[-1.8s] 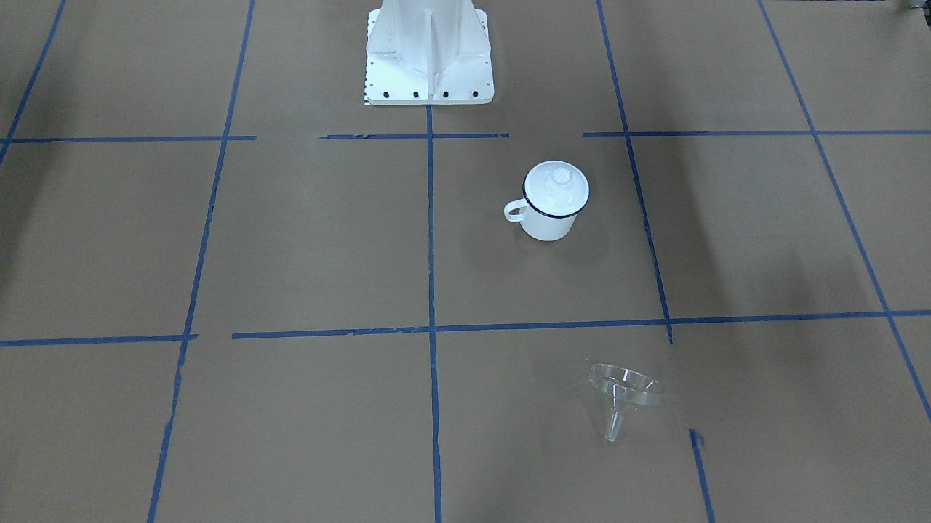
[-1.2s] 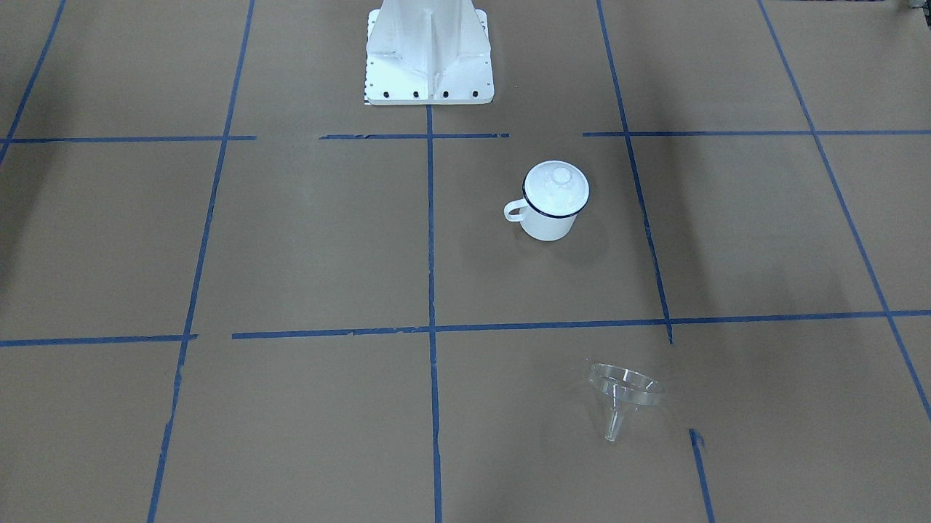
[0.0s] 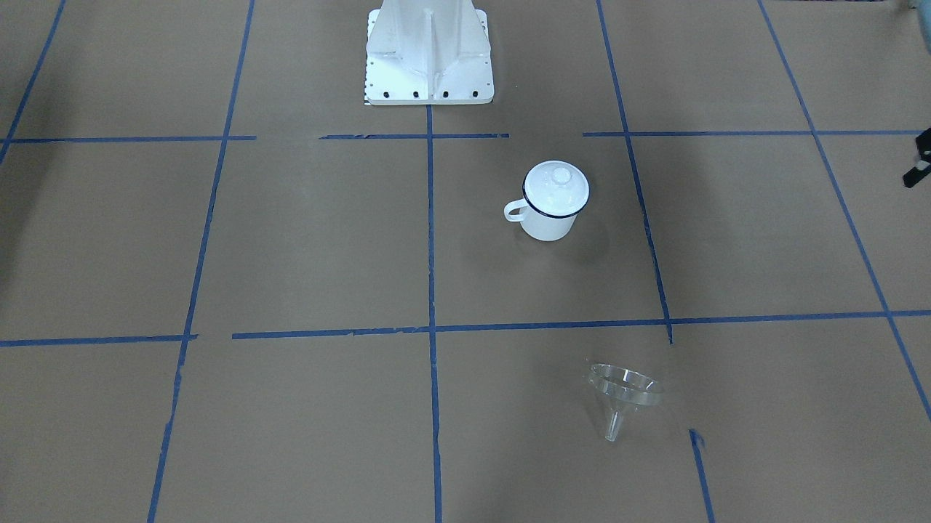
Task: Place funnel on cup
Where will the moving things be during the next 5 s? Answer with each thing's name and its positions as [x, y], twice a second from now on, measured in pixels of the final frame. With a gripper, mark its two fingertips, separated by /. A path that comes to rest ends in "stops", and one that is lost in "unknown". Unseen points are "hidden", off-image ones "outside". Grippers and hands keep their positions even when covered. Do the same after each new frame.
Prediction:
robot's left gripper: outside/[904, 184] [751, 197]/[693, 183] [598, 169]/[546, 165] [579, 168]/[529, 170] [585, 179]/[536, 183] [584, 180]/[537, 184] [582, 182]/[539, 185] [579, 184]/[542, 188] [575, 180]/[538, 183] [578, 180]/[543, 183] [572, 182]/[549, 183]

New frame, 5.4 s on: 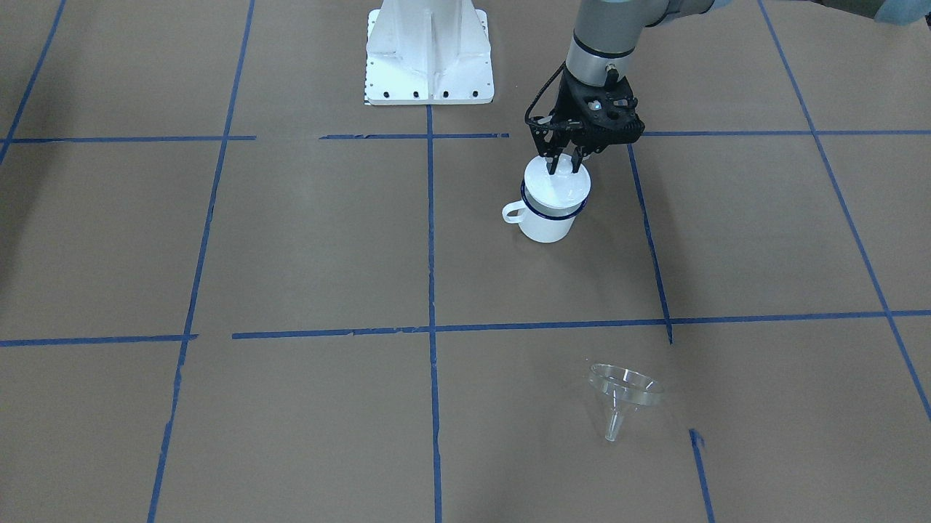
white round lid with knob: [557, 180] [587, 181] [617, 182] [627, 183] [618, 184] [610, 185] stops
robot's left gripper: [574, 172]/[554, 174] [634, 150]/[614, 150] [654, 173]/[636, 173] [637, 175]/[619, 175] [630, 178]/[612, 177] [643, 176]/[601, 174] [646, 183]/[599, 182] [613, 258]/[583, 270] [607, 338]/[593, 360] [622, 374]/[613, 398] [631, 388]/[625, 408]

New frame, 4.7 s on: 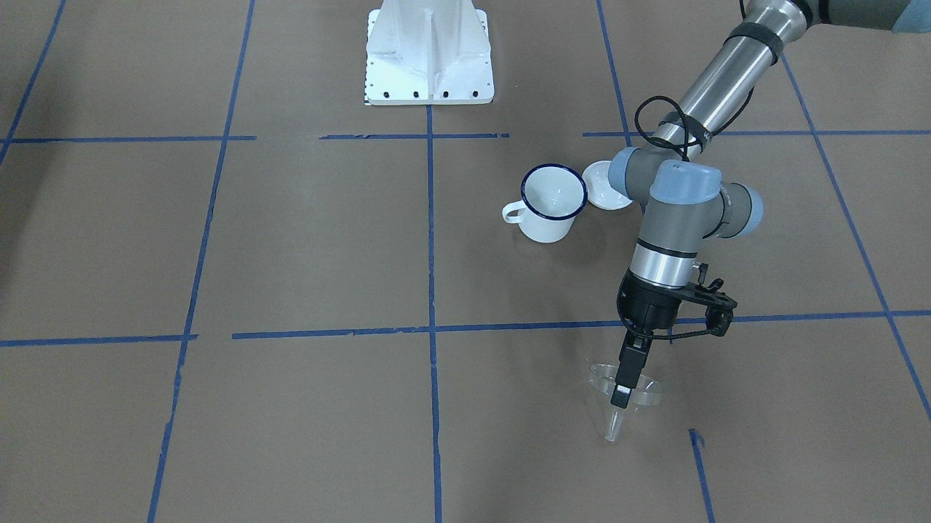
clear funnel: [623, 394] [623, 394] [613, 379] [602, 363] [593, 313] [589, 217] [581, 168] [571, 173] [560, 177] [558, 182] [557, 188]
robot's left gripper: [628, 382]/[620, 404] [631, 389]/[624, 409] [624, 401]/[622, 404] [615, 396]/[614, 397] [577, 313]/[576, 314] [558, 194]/[556, 195] [557, 162]/[554, 163] [545, 174]/[543, 174] [533, 181]/[531, 181] [528, 192]/[526, 193] [529, 195]/[527, 196]

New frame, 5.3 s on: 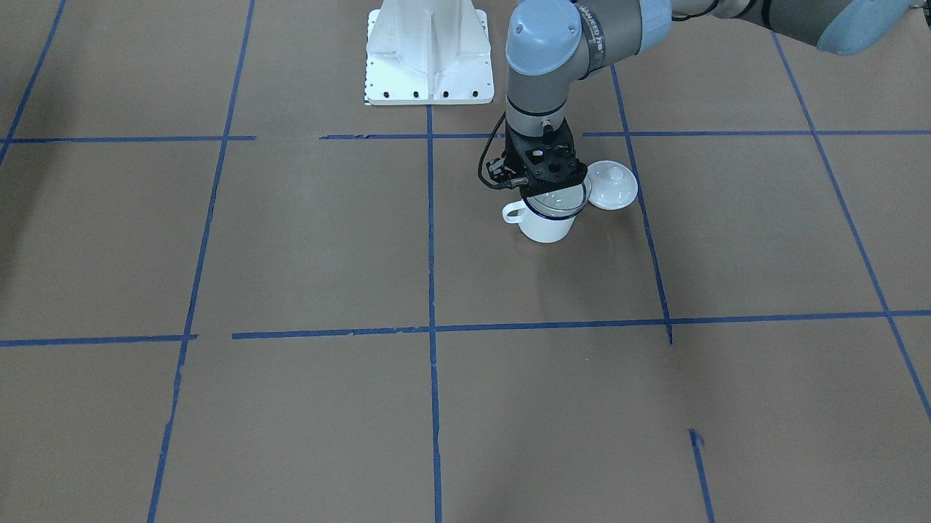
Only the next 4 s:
robot's left gripper: [531, 195]/[527, 196] [547, 186]/[518, 192] [649, 190]/[591, 184] [850, 203]/[784, 188] outside outside stops

